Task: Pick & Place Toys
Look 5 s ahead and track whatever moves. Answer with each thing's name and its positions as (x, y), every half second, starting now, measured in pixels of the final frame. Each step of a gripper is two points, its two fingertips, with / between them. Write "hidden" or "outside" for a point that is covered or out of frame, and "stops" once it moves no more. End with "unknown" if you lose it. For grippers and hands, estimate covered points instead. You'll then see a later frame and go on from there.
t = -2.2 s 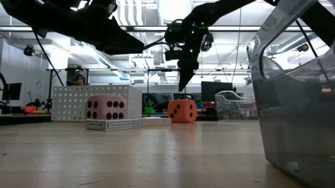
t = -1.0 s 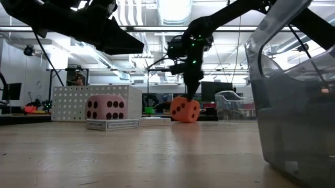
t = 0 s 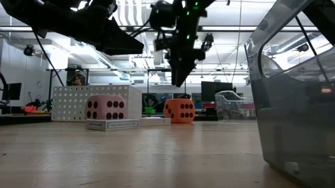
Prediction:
orange foam die: (180, 111) (179, 110) (179, 109) (179, 109) (179, 109) (181, 107) (181, 98) (168, 97) (159, 96) (174, 83) (188, 69)
robot's left gripper: (143, 51)/(143, 47) (143, 51)/(143, 47) (143, 51)/(143, 47) (143, 51)/(143, 47) (143, 51)/(143, 47) (143, 51)/(143, 47) (143, 51)/(143, 47) (142, 53)/(142, 49) (144, 28)/(139, 22) (138, 8)/outside (135, 2)/outside
robot's right gripper: (179, 86)/(175, 84) (182, 99)/(178, 95) (183, 110)/(180, 106) (183, 109)/(182, 107) (185, 109)/(183, 107) (183, 100)/(182, 99) (185, 86)/(185, 86) (167, 76)/(167, 77) (165, 83)/(165, 83) (158, 51)/(158, 51) (182, 52)/(182, 52)

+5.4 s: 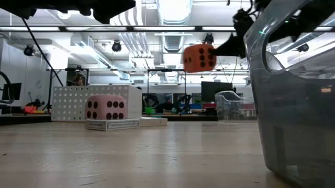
orange foam die: (199, 58) (231, 77) (245, 96) (247, 105) (241, 109) stops
robot's left gripper: (135, 3)/outside (135, 3)/outside (135, 3)/outside (135, 5)/outside (135, 6)/outside (131, 38)/(130, 32) (120, 74)/(121, 75) (113, 91)/(113, 101) (113, 97)/(113, 108) (113, 86)/(109, 98) (105, 91)/(100, 105)
robot's right gripper: (211, 54)/(211, 54) (242, 68)/(242, 68) (252, 90)/(252, 90) (251, 95)/(252, 94) (243, 87)/(252, 84) (216, 55)/(219, 63) (211, 40)/(207, 50) (210, 56)/(206, 62) (212, 54)/(206, 61) stops

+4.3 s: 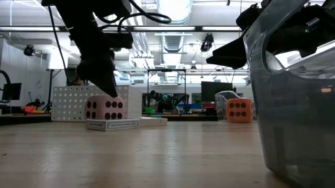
pink foam die: (105, 110) (105, 110) (105, 110) (107, 111) (107, 111) (118, 100) (132, 88) (167, 91) (215, 105) (234, 109) (233, 108)
robot's left gripper: (116, 86)/(116, 96) (108, 87)/(103, 102) (105, 95)/(100, 110) (104, 102)/(101, 112) (104, 104)/(102, 109) (106, 96)/(105, 98) (122, 71)/(122, 71) (145, 49)/(145, 49) (137, 62)/(137, 62) (129, 83)/(130, 83) (127, 86)/(129, 87)
robot's right gripper: (212, 55)/(207, 62) (213, 56)/(207, 63) (213, 56)/(207, 63) (213, 55)/(207, 62) (214, 54)/(207, 61) (214, 54)/(207, 62) (214, 55)/(207, 62) (215, 56)/(207, 63) (221, 64)/(211, 70) (246, 79)/(233, 83) (240, 106)/(230, 98)

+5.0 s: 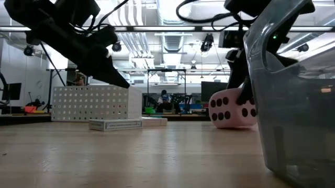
pink foam die: (233, 108) (233, 108) (233, 109) (229, 98) (224, 85) (226, 78) (238, 81) (251, 84) (254, 88) (263, 109) (264, 110)
robot's right gripper: (240, 106)/(230, 98) (237, 118)/(231, 111) (239, 115)/(234, 110) (235, 88)/(233, 87) (229, 72)/(229, 72) (226, 56)/(226, 57) (234, 58)/(235, 58) (250, 72)/(251, 72) (253, 76)/(254, 75) (248, 77)/(258, 72) (218, 56)/(217, 62)

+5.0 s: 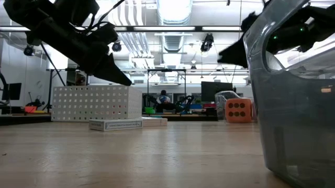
small light blue item: (152, 119) (152, 119) (152, 119) (152, 119) (152, 119) (152, 119) (152, 119) (156, 117) (169, 110) (170, 98) (147, 87)
robot's left gripper: (129, 84)/(131, 84) (138, 78)/(142, 76) (157, 88)/(162, 91) (161, 99)/(166, 100) (160, 109)/(164, 111) (154, 112)/(156, 114) (153, 121)/(155, 124) (156, 121)/(157, 123) (162, 117)/(163, 119) (187, 86)/(189, 85) (150, 66)/(153, 65)
robot's right gripper: (218, 56)/(217, 62) (234, 43)/(227, 53) (238, 48)/(229, 58) (241, 53)/(231, 62) (240, 49)/(231, 58) (240, 49)/(230, 58) (240, 48)/(230, 58) (240, 49)/(230, 58) (241, 51)/(231, 60) (241, 52)/(231, 60) (241, 54)/(231, 63)

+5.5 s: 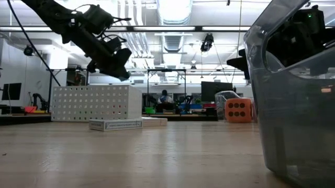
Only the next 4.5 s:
robot's left gripper: (123, 78)/(128, 77) (118, 83)/(122, 83) (113, 85)/(123, 85) (128, 72)/(134, 69) (126, 67)/(128, 58) (119, 95)/(125, 80) (120, 116)/(127, 108) (111, 110)/(119, 110) (109, 128)/(117, 132) (110, 129)/(116, 133)
robot's right gripper: (237, 55)/(227, 63) (234, 59)/(224, 67) (233, 56)/(224, 65) (233, 57)/(224, 65) (233, 54)/(224, 63) (237, 47)/(226, 57) stops

